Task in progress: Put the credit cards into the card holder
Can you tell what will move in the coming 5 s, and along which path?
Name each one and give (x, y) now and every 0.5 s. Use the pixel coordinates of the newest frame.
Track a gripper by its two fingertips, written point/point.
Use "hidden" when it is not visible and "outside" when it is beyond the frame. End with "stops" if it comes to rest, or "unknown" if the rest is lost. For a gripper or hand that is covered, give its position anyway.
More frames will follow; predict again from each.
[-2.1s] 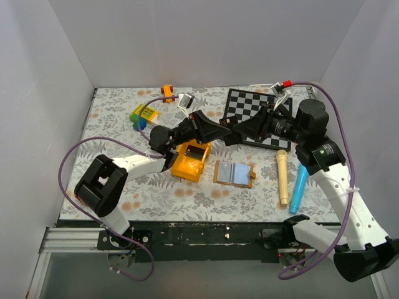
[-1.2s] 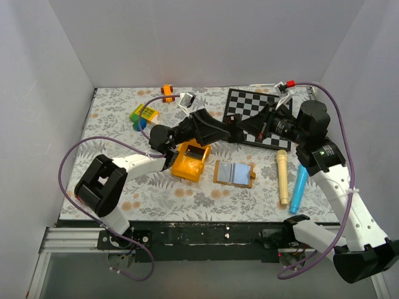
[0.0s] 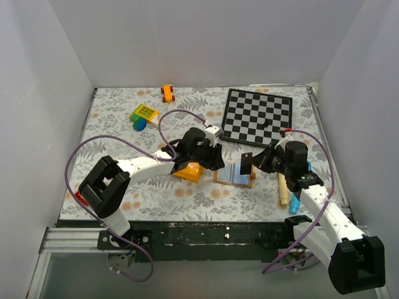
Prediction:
black credit card: (246, 163) (244, 163) (241, 167) (240, 168) (240, 170) (240, 170) (240, 171) (240, 172) stops
orange plastic bin: (191, 159) (185, 156) stops
robot's left gripper: (219, 162)/(224, 165) (209, 167)/(215, 170) (212, 164)/(221, 167) (214, 166)/(222, 169) (213, 169)/(219, 171) (211, 169)/(216, 170) (215, 170)/(218, 171) (216, 170)/(218, 170) stops
robot's right gripper: (249, 159)/(249, 159) (247, 159)/(247, 159) (244, 164)/(244, 164) (243, 163)/(243, 163) (243, 165)/(243, 165) (243, 165)/(243, 165) (244, 167)/(244, 167) (243, 167)/(243, 167) stops

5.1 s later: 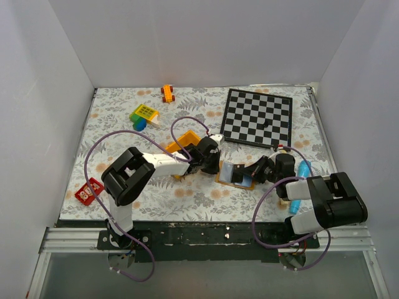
robot's right gripper: (241, 170)/(241, 170) (240, 169)/(240, 169) (239, 168)/(239, 168) (239, 169)/(239, 169) (237, 169)/(237, 169) (234, 168)/(236, 170) (241, 164)/(246, 166) (245, 177)/(245, 177) (242, 174)/(242, 174) (240, 172)/(240, 172) (238, 172)/(238, 172)

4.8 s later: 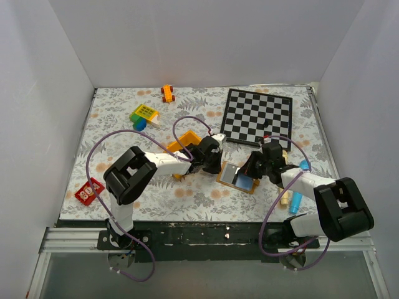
black credit card: (231, 174) (232, 174) (232, 174) (232, 174) (231, 173) (230, 173) (228, 171) (229, 172) (230, 182) (234, 191) (234, 191)
orange leather card holder: (238, 178) (238, 178) (239, 178) (239, 178) (239, 178) (238, 177) (237, 176) (238, 177) (239, 185) (243, 195) (243, 195)
robot's left gripper: (220, 170)/(221, 170) (221, 170)/(222, 170) (221, 170)/(222, 170) (221, 170)/(222, 170) (222, 170)/(222, 170) (222, 170)/(222, 170) (220, 168)/(221, 169) (221, 169)/(221, 169) (220, 178)/(221, 179) (217, 185)/(223, 186) (208, 180)/(217, 183)
robot's right gripper: (238, 171)/(238, 171) (240, 173)/(240, 173) (241, 174)/(241, 174) (240, 174)/(240, 174) (238, 173)/(238, 173) (236, 173)/(236, 173) (235, 171)/(235, 171) (240, 165)/(240, 165) (248, 169)/(248, 169) (253, 170)/(255, 170) (257, 173)/(268, 177)

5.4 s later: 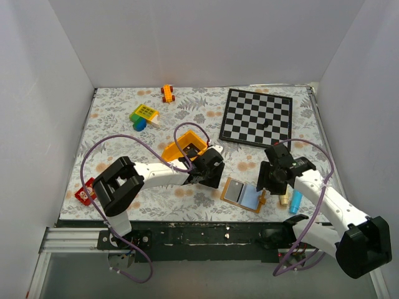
orange leather card holder: (243, 195) (243, 195) (243, 195) (243, 195) (243, 195) (242, 195) (242, 195) (244, 196) (245, 196) (241, 192) (235, 191)
robot's left gripper: (208, 180)/(218, 183) (211, 180)/(220, 183) (212, 181)/(221, 184) (213, 181)/(221, 184) (213, 181)/(222, 184) (214, 180)/(222, 183) (220, 183)/(226, 186) (226, 188)/(231, 190) stops
robot's right gripper: (258, 189)/(271, 192) (265, 193)/(275, 198) (257, 190)/(269, 195) (256, 195)/(267, 198) (260, 200)/(263, 201) (263, 199)/(263, 199) (263, 199)/(263, 199) (261, 200)/(261, 200) (263, 197)/(263, 197) (256, 187)/(256, 187) (237, 178)/(237, 178)

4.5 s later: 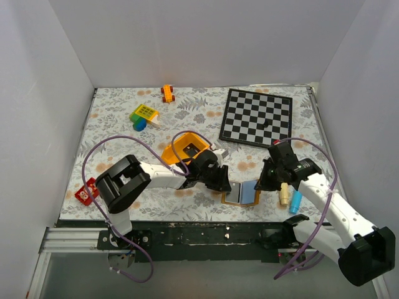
orange leather card holder: (241, 192) (235, 191) (232, 189) stops
robot's left gripper: (226, 188)/(231, 189) (225, 189)/(230, 190) (219, 185)/(224, 187) (199, 194)/(204, 195) (194, 191)/(198, 192) (194, 186)/(199, 186) (214, 165)/(218, 166) (221, 172)/(225, 173) (223, 181)/(227, 182) (221, 187)/(225, 188) (220, 190)/(223, 190)
robot's right gripper: (256, 188)/(256, 188) (237, 178)/(237, 178) (228, 178)/(228, 178) (221, 183)/(221, 183) (214, 194)/(216, 194) (212, 176)/(223, 175) (240, 188)/(244, 188) (234, 190)/(234, 190) (232, 189)/(233, 189) (238, 187)/(248, 188) (232, 185)/(238, 187)

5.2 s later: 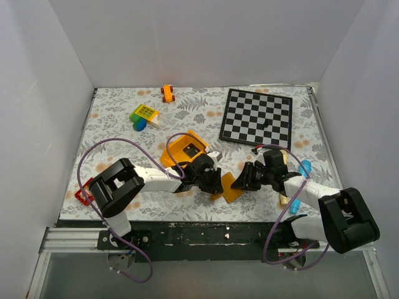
orange leather card holder: (230, 188) (234, 178) (247, 171) (241, 180) (226, 189) stops
robot's left gripper: (220, 190)/(223, 191) (211, 181)/(214, 182) (184, 154)/(189, 154) (165, 149)/(170, 149) (164, 154)/(168, 153) (168, 157)/(173, 157) (216, 169)/(220, 170) (228, 176)/(229, 176) (227, 181)/(228, 181) stops
robot's right gripper: (231, 185)/(234, 186) (238, 178)/(238, 178) (248, 166)/(248, 166) (241, 177)/(241, 177) (217, 189)/(225, 183) (222, 175)/(231, 172) (246, 178)/(254, 178) (250, 182)/(250, 182) (245, 182)/(245, 182) (239, 180)/(239, 180) (233, 181)/(233, 181)

